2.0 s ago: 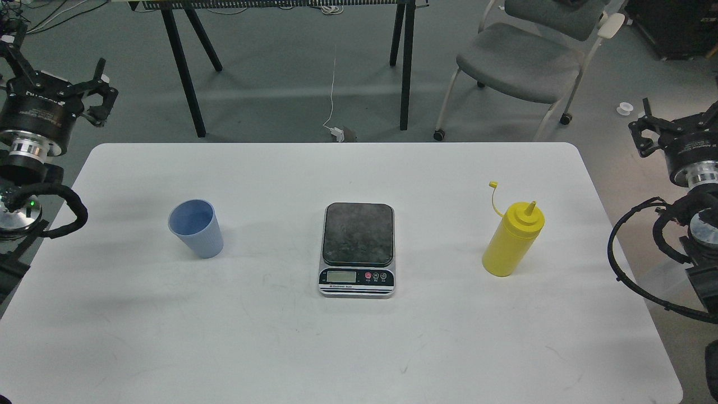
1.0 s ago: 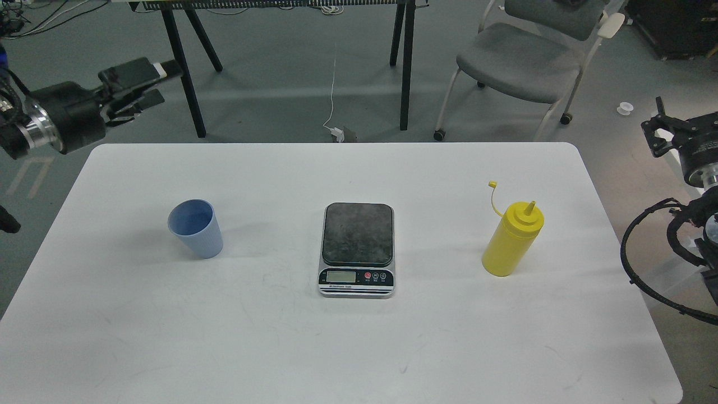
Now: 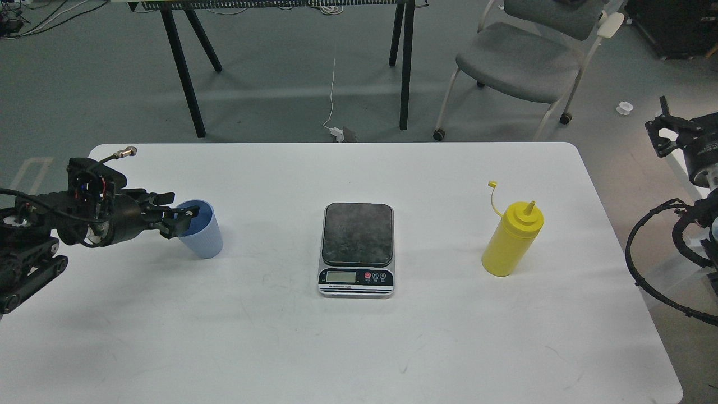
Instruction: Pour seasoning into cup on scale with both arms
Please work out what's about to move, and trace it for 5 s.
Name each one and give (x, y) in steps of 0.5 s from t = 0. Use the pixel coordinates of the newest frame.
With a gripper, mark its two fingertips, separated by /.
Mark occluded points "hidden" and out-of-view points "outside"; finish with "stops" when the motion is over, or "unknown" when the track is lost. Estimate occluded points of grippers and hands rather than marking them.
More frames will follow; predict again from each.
blue plastic cup: (196, 229) (217, 200) (340, 197) (360, 212) (360, 218) stops
yellow squeeze bottle: (513, 239) (513, 239) (513, 239) (513, 239) (513, 239) (513, 239) (513, 239) (513, 239) (513, 239) (513, 239) (515, 207)
robot's left gripper: (193, 210)/(179, 202) (195, 202)/(193, 201) (334, 160)/(333, 158) (352, 201)/(349, 198) (384, 183)/(354, 164) outside/(337, 25) outside outside/(212, 7) outside/(213, 9) outside/(215, 11) outside/(206, 8)
robot's right gripper: outside/(668, 96) outside/(673, 96) outside/(683, 104) outside/(686, 110) outside/(679, 120) outside/(676, 154) (693, 163)/(628, 183) (597, 234)/(544, 246) (554, 252)/(505, 261) (534, 233)/(488, 239) (526, 193)/(503, 197)

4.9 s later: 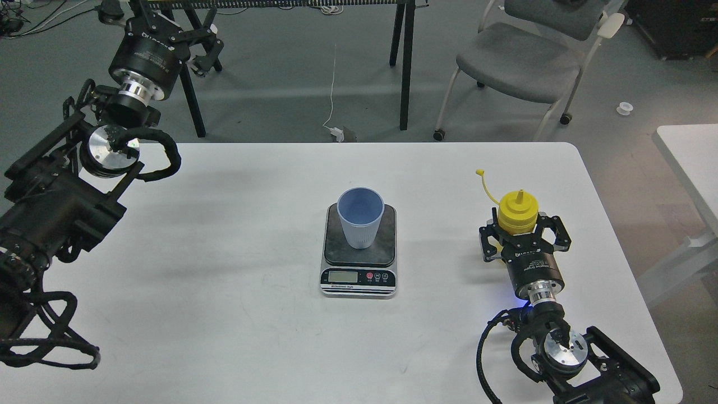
yellow squeeze bottle: (515, 229) (515, 105) (439, 63) (370, 108) (340, 127) (360, 128) (459, 102) (537, 107) (528, 172) (513, 224) (514, 232)
robot's left gripper: outside/(211, 9) outside/(191, 24) (132, 18)/(188, 52) (135, 32)/(189, 65) (135, 30)/(190, 63) (134, 31)/(188, 64) (135, 26)/(190, 60) (129, 25)/(184, 59) (124, 26)/(180, 60) (110, 16)/(166, 54) (110, 17)/(167, 54)
robot's right gripper: (524, 204)/(501, 207) (522, 67)/(498, 86) (408, 49)/(410, 67) (343, 125)/(357, 123) (314, 150)/(328, 143) (322, 154)/(335, 146) (420, 51)/(429, 61) (521, 75)/(508, 94) (527, 138)/(505, 148) (529, 189)/(505, 193) (514, 199)/(483, 204)

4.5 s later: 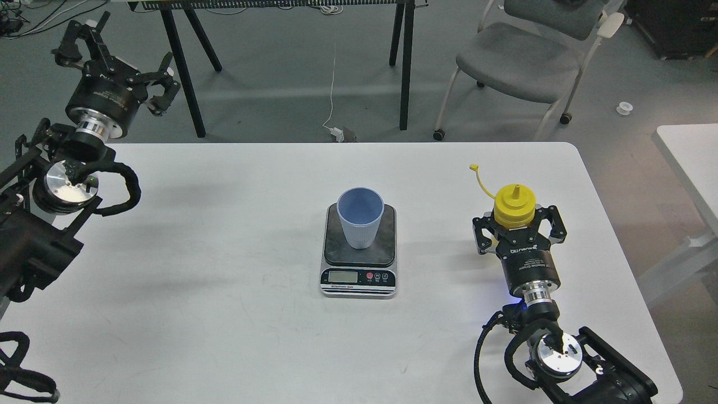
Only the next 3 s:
yellow squeeze bottle: (513, 226) (514, 233) (514, 240) (517, 247) stops
robot's right gripper: (527, 190)/(504, 194) (514, 200)/(483, 205) (527, 227)/(481, 235) (537, 239)/(489, 247) (571, 282)/(520, 289) outside/(658, 154) (705, 51)/(641, 78)

